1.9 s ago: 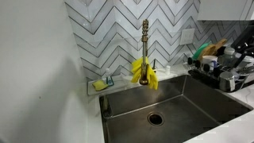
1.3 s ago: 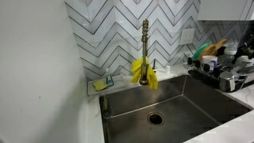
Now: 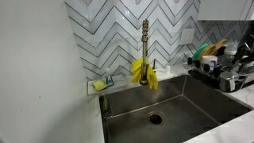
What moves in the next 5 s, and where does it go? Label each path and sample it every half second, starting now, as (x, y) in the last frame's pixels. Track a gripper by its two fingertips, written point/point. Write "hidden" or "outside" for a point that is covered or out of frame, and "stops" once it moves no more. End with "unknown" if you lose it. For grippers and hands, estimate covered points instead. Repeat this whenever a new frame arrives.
gripper: outside/(241, 69) (249, 78)/(226, 73) (245, 79)/(222, 75) (242, 78)/(220, 74) (238, 78)/(216, 75) (235, 79)/(220, 76) (235, 78)/(220, 75) (234, 74)/(220, 72) (235, 70)/(221, 67) (240, 73)/(218, 69) (241, 78)/(219, 74)

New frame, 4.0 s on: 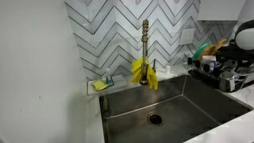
stainless steel pitcher: (227, 81) (227, 81) (227, 81) (227, 81) (227, 82) (226, 80) (226, 73) (230, 71) (232, 70) (234, 69) (238, 66)
gripper: (235, 70)/(221, 67) (240, 73)/(218, 69) (241, 78)/(219, 74) (241, 82)/(219, 78) (235, 83)/(220, 80) (233, 81)/(218, 78) (235, 73)/(219, 71) (239, 71)/(223, 68) (241, 70)/(224, 67) (243, 69)/(226, 66) (246, 65)/(228, 63)

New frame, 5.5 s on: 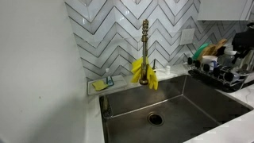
gripper: outside/(242, 57) outside outside outside outside outside outside outside outside outside outside

